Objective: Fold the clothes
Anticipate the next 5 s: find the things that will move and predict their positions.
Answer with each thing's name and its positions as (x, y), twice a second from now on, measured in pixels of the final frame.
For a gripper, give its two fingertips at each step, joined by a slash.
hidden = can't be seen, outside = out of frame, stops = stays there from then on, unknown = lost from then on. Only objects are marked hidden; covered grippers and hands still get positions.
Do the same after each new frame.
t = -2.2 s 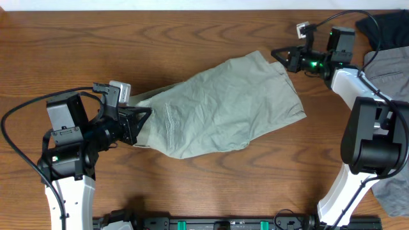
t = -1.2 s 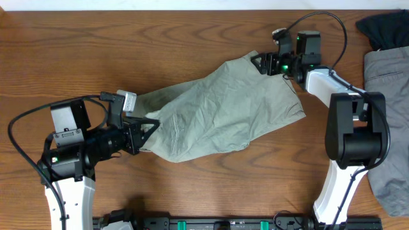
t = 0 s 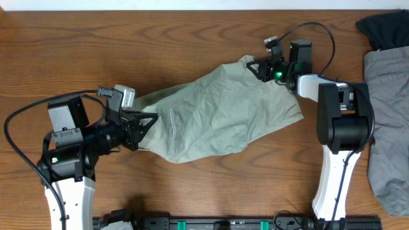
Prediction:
light green shorts: (222, 111) (226, 97) (230, 83) (237, 76) (233, 100) (220, 104) (227, 70) (237, 85) (219, 105) (211, 95) (212, 102)
robot's left gripper: (156, 115)/(156, 115) (154, 108)/(155, 108) (150, 95)/(151, 96) (135, 74)/(136, 75) (120, 102)/(122, 103) (90, 75)/(91, 76) (105, 28)/(107, 29) (97, 123)/(99, 124) (91, 35)/(92, 36) (113, 30)/(133, 31) (90, 63)/(112, 59)
robot's right gripper: (248, 65)/(251, 64) (268, 52)/(268, 52) (284, 23)/(284, 23) (323, 16)/(323, 16) (381, 17)/(381, 17) (386, 16)/(386, 16) outside (395, 35)/(395, 35) (369, 10)/(369, 10) (287, 19)/(301, 17) (319, 26)/(329, 27)

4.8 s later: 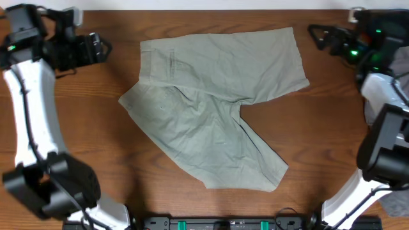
light green shorts: (212, 102) (212, 102) (212, 102) (212, 102) (212, 102) (213, 102) (197, 110) (191, 113) (190, 112) (189, 110) (210, 89)
robot's left gripper: (91, 51)/(112, 47) (97, 84)/(115, 79) (111, 104)/(127, 100) (111, 105)/(127, 101) (112, 101)/(127, 97) (130, 104)/(134, 103) (106, 134)/(106, 133) (98, 135)/(101, 133) (101, 131)/(105, 129) (114, 109)/(116, 108) (137, 95)/(150, 93)
robot's right gripper: (309, 27)/(322, 29) (325, 20)/(335, 13) (329, 15)/outside outside/(396, 0) (334, 30)/(367, 39) (284, 66)/(314, 71) (283, 66)/(308, 71) (276, 97)/(294, 101) (261, 73)/(263, 73) (248, 73)/(249, 73) (250, 41)/(257, 41)

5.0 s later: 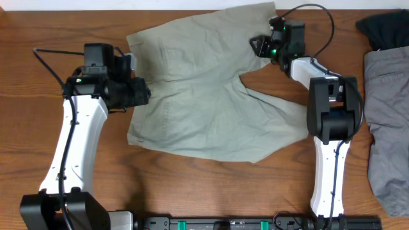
light green shorts: (210, 89) (210, 89) (210, 89) (209, 89) (208, 89) (214, 92) (222, 95) (227, 97) (221, 92) stops
robot's left gripper: (137, 95)/(150, 93) (138, 101)/(152, 99) (138, 111)/(152, 109) (138, 112)/(152, 110) (138, 109)/(152, 107) (137, 107)/(152, 105) (137, 107)/(152, 105) (137, 106)/(152, 104) (137, 105)/(152, 104) (136, 105)/(153, 103) (138, 119)/(157, 117)
robot's right gripper: (250, 41)/(257, 41) (286, 25)/(301, 28) (291, 75)/(314, 81) (284, 127)/(304, 139) (282, 126)/(283, 127) (297, 131)/(298, 132) (297, 123)/(320, 134) (291, 113)/(293, 114) (265, 106)/(265, 106) (256, 99)/(262, 102) (296, 106)/(311, 114)

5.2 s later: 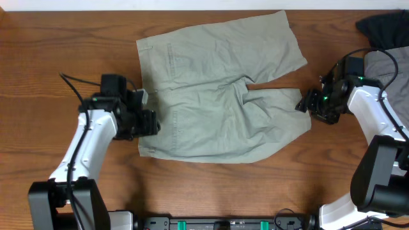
light green shorts: (219, 91) (219, 91) (212, 96) (195, 104) (196, 102) (198, 96) (198, 96) (198, 97) (198, 98) stops
robot's left gripper: (142, 129)/(160, 127) (138, 148)/(157, 143) (142, 146)/(142, 146) (105, 133)/(106, 132) (108, 132)/(108, 132) (107, 132)/(108, 131) (108, 130)/(109, 129) stops
robot's right gripper: (297, 107)/(312, 115) (296, 107)/(312, 115) (296, 108)/(312, 116) (280, 123)/(296, 130) (262, 136)/(270, 138) (270, 108)/(270, 108) (270, 98)/(270, 98) (264, 109)/(264, 109) (274, 113)/(274, 113) (279, 119)/(297, 127) (266, 144)/(280, 148)

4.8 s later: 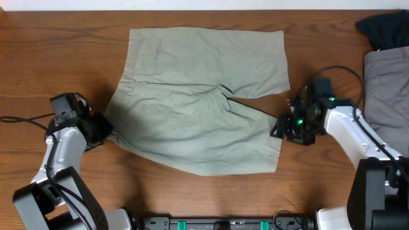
light green shorts: (200, 100) (199, 100) (198, 100) (200, 101) (200, 102) (199, 102) (204, 96) (204, 100) (206, 98) (207, 97) (214, 96)
robot's left gripper: (107, 128)/(108, 127) (107, 128)/(108, 127) (107, 128)/(108, 127) (107, 128)/(108, 127) (107, 128)/(108, 127) (107, 128)/(108, 127) (107, 128)/(109, 126) (108, 130)/(116, 122) (104, 118)/(115, 112) (98, 118)/(113, 112) (105, 130)/(119, 123)
robot's right gripper: (270, 135)/(284, 140) (263, 146)/(265, 147) (256, 140)/(256, 140) (265, 133)/(282, 140) (276, 118)/(290, 122) (273, 124)/(273, 124) (285, 100)/(291, 102) (289, 108)/(302, 115) (279, 123)/(286, 126) (274, 121)/(274, 121) (299, 107)/(302, 110)

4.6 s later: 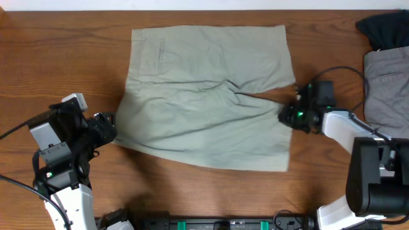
light green shorts: (208, 96) (215, 96) (223, 96) (226, 96) (226, 96) (226, 96) (224, 97) (221, 97) stops
robot's left gripper: (99, 120)/(113, 114) (109, 136)/(122, 129) (125, 152)/(136, 144) (148, 150)/(157, 143) (153, 148)/(153, 147) (152, 148)/(154, 147) (149, 146)/(151, 145) (142, 139)/(144, 139) stops
robot's right gripper: (280, 117)/(280, 117) (295, 107)/(300, 110) (299, 108)/(306, 113) (297, 130)/(305, 138) (292, 146)/(303, 155) (290, 155)/(303, 163) (291, 153)/(291, 153) (284, 153)/(300, 163) (287, 156)/(301, 166) (290, 155)/(301, 166) (290, 158)/(301, 169)

